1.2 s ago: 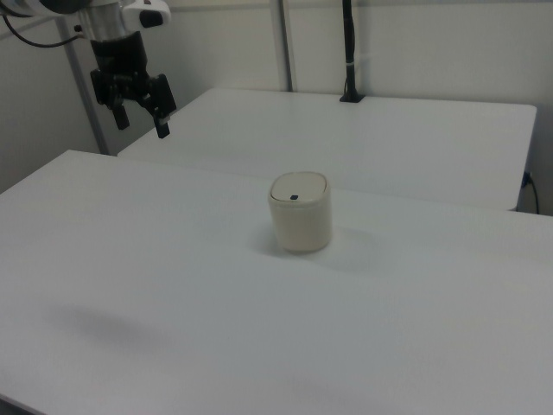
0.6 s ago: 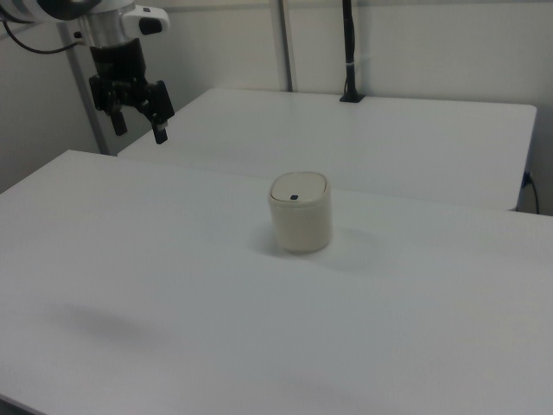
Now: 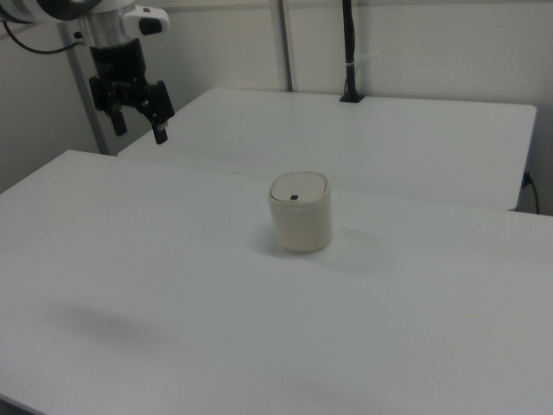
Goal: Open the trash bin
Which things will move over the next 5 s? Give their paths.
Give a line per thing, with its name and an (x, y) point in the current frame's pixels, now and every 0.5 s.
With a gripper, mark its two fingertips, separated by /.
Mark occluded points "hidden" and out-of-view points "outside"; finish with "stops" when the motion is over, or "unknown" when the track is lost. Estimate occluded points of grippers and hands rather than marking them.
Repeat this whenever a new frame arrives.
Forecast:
cream trash bin with lid: (301, 212) (301, 212) (301, 212) (301, 212) (301, 212) (301, 212) (301, 212) (301, 212) (301, 208) (301, 203) (301, 198)
gripper: (162, 142)/(125, 134) (162, 142)/(125, 135) (162, 143)/(126, 136) (160, 147)/(126, 141) (182, 128)/(176, 127) (233, 140)/(232, 140) (277, 157)/(277, 156) (291, 183)/(291, 183) (297, 192)/(297, 192) (296, 168)/(295, 168) (260, 129)/(259, 128)

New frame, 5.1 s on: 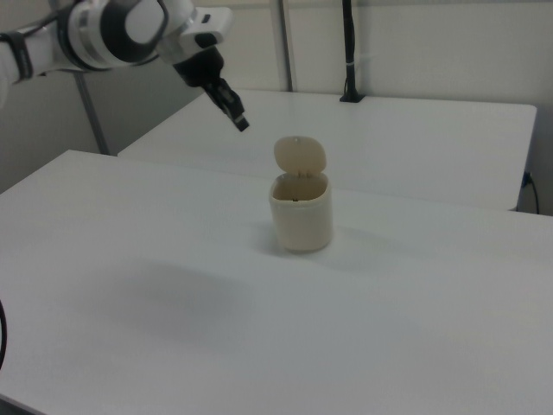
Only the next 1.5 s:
gripper: (245, 128)/(243, 126) (189, 138)/(179, 133) (189, 147)/(154, 140) (187, 149)/(152, 142)

